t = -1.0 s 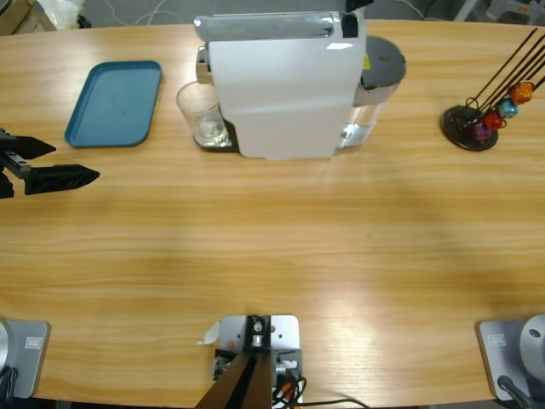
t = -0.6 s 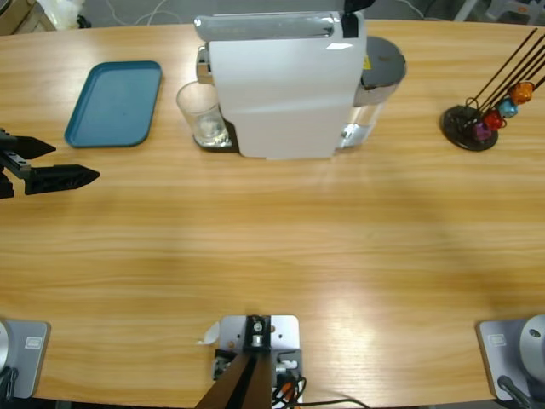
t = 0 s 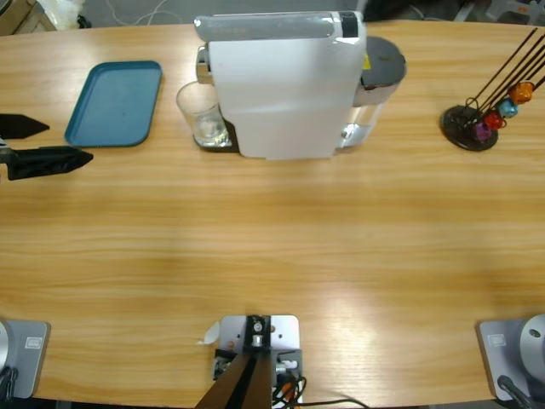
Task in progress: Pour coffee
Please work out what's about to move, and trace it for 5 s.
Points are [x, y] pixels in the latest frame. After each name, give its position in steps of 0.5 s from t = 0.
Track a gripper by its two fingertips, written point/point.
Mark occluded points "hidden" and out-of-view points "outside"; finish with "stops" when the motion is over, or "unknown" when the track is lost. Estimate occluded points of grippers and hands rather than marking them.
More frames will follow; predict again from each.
robot's left gripper: [19, 122]/[63, 156] [44, 58]/[89, 94] [60, 77]/[103, 114] [56, 88]/[98, 127] [54, 90]/[96, 129] [49, 88]/[90, 127] [49, 94]/[90, 133] [39, 88]/[79, 130] [38, 88]/[78, 130] [35, 74]/[75, 121] [40, 78]/[78, 127]
robot's right gripper: [380, 21]/outside [434, 103]/[486, 77] [413, 90]/[465, 66] [418, 44]/[472, 28] [421, 15]/[476, 3] [419, 22]/[474, 9] [417, 34]/[472, 19] [401, 79]/[449, 49] [425, 115]/[469, 75] [434, 107]/[479, 68] [434, 106]/[479, 67]

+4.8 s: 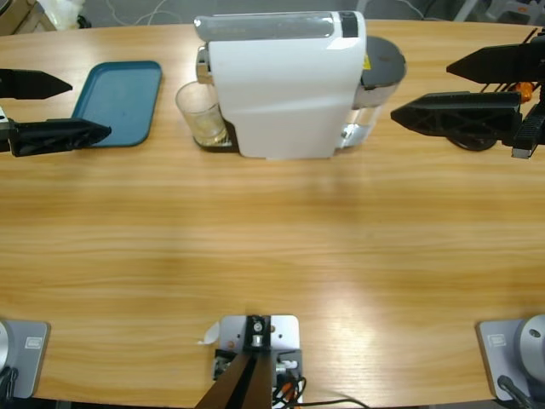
clear glass cup: [202, 114] [202, 114] [202, 114] [202, 114] [202, 114] [202, 114] [203, 114] [202, 116] [152, 100] [96, 88] [89, 97]
robot's left gripper: [40, 78]/[78, 126] [41, 78]/[78, 127] [41, 78]/[78, 127] [102, 84]/[139, 129] [156, 69]/[189, 107] [178, 77]/[206, 114] [191, 87]/[210, 113] [204, 104]/[204, 104] [163, 74]/[163, 74] [56, 63]/[56, 63] [55, 82]/[97, 88]
robot's right gripper: [434, 107]/[479, 68] [435, 103]/[480, 65] [441, 87]/[488, 51] [439, 97]/[487, 60] [414, 105]/[464, 74] [410, 81]/[463, 56] [402, 85]/[454, 60] [401, 81]/[453, 57] [400, 79]/[452, 56] [400, 79]/[452, 55] [396, 83]/[447, 59]

